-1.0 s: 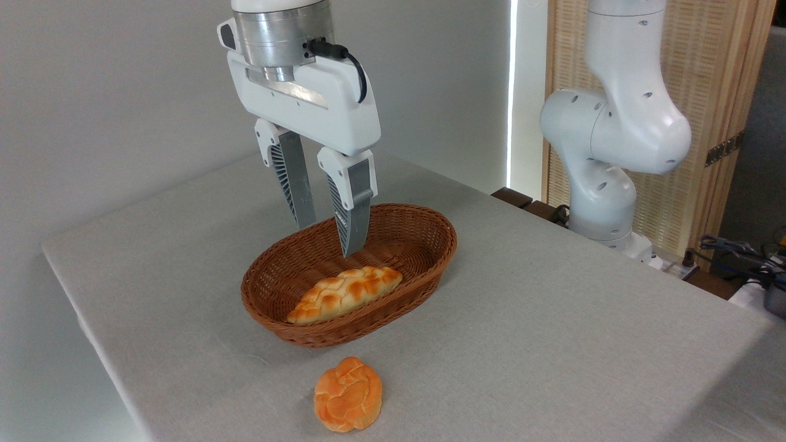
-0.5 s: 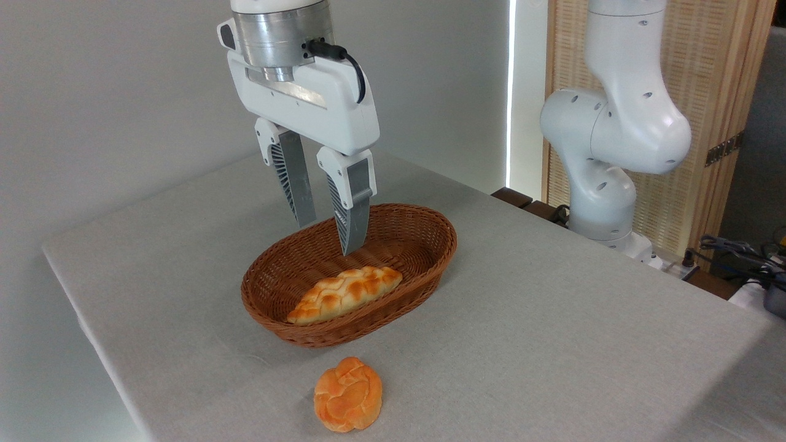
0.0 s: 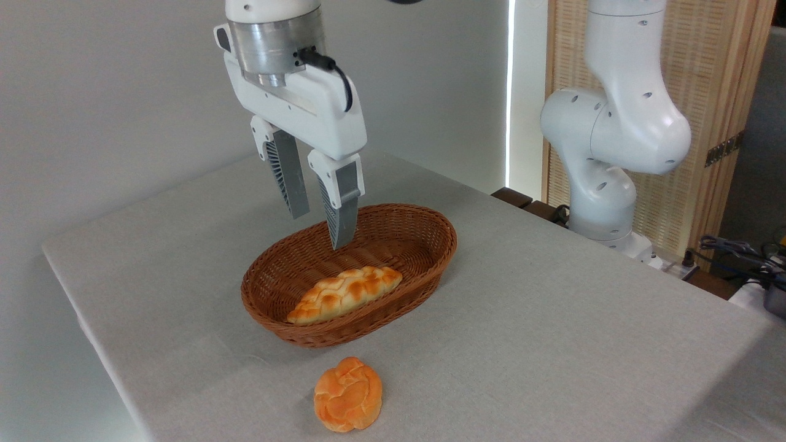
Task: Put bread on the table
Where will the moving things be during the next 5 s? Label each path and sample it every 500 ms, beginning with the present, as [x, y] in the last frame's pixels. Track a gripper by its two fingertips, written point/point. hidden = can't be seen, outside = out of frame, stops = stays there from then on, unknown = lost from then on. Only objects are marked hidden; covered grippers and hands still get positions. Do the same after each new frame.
long braided bread loaf: [345, 295] [345, 295] [345, 295] [345, 295] [344, 296] [345, 297] [345, 297] [341, 289] [325, 250] [411, 267] [465, 293]
robot gripper: [339, 248]/[298, 217] [352, 254]/[318, 226] [365, 279]/[341, 247] [363, 297]/[343, 264] [362, 307]/[344, 276] [363, 305]/[349, 282] [364, 303]/[355, 289] [359, 291]/[351, 277] [344, 249]/[336, 238] [431, 262]/[421, 249] [488, 287]/[476, 273]

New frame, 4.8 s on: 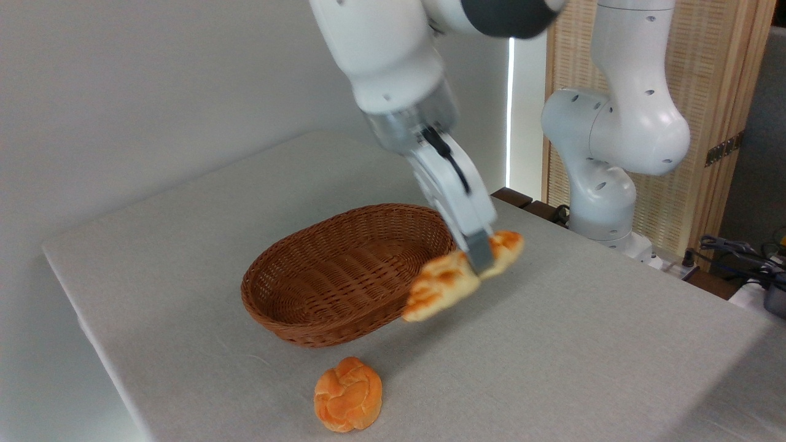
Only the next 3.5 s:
long braided bread loaf: [462, 276] [471, 318] [477, 347] [477, 354] stops
robot gripper: [484, 269]/[472, 255] [494, 313]/[482, 300] [480, 324]/[463, 305] [430, 283]/[401, 251] [388, 250]/[348, 208] [374, 247]/[334, 210] [361, 244]/[319, 211] [352, 242]/[311, 212]

